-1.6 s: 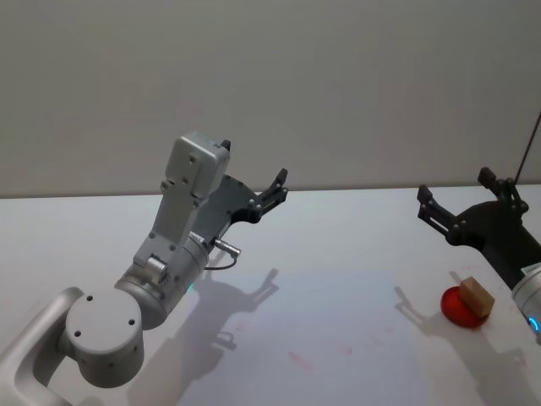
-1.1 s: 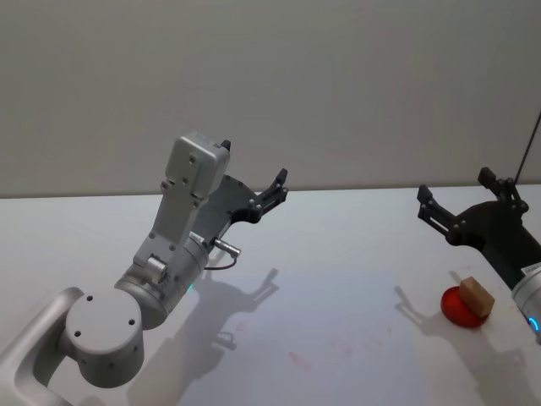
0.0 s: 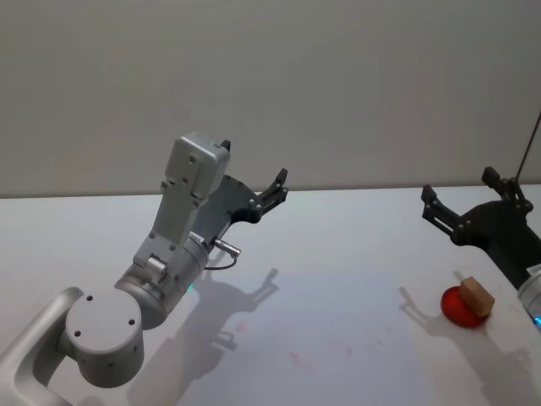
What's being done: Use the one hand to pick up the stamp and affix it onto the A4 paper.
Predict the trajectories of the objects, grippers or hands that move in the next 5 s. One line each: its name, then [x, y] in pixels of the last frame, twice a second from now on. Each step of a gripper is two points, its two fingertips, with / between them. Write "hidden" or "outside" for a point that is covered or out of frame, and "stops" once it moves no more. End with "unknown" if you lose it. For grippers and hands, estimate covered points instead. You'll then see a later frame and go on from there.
robot's right gripper: [425, 194]/[482, 176] [447, 205]/[504, 186] [467, 244]/[522, 224] [472, 272]/[524, 250] [461, 290]/[509, 266] [455, 296]/[501, 271] [453, 301]/[499, 276] [458, 299]/[493, 281] [471, 294]/[483, 287] [472, 294]/[483, 288] [474, 297]/[485, 292]

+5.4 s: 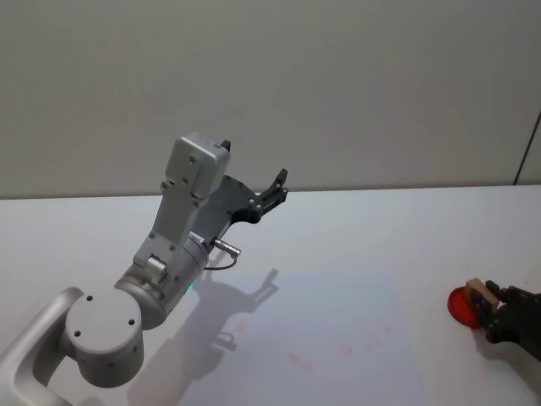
wooden stamp: [482, 298] [462, 270] [403, 272] [363, 285] [354, 297] [358, 309] [362, 311] [365, 311] [368, 295] [381, 265] [419, 265]
robot's right gripper: [474, 296]/[485, 291] [456, 269]/[467, 263] [398, 269]/[408, 262] [359, 285]/[369, 277] [349, 296]/[358, 288] [351, 308]/[360, 300] [356, 314]/[366, 305] [360, 314]/[369, 306] [360, 296]/[370, 288] [373, 263]/[383, 255] [414, 264]/[424, 257]

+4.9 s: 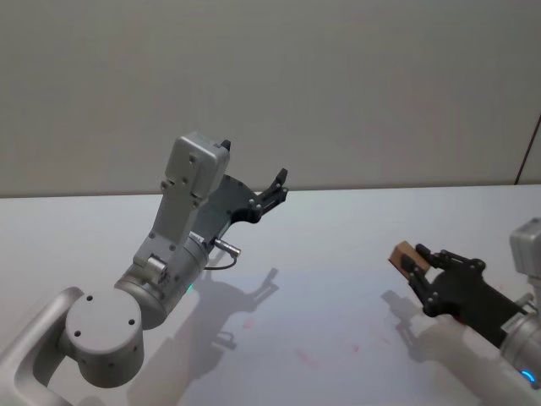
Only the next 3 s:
wooden stamp: [409, 261] [457, 282] [487, 292] [487, 293] [485, 297] stops
robot's right gripper: [407, 262]/[417, 255] [452, 282]/[462, 275] [481, 292]/[491, 285] [484, 293]/[495, 286] [479, 297]/[489, 290] [468, 298]/[491, 284] [456, 281]/[500, 258]

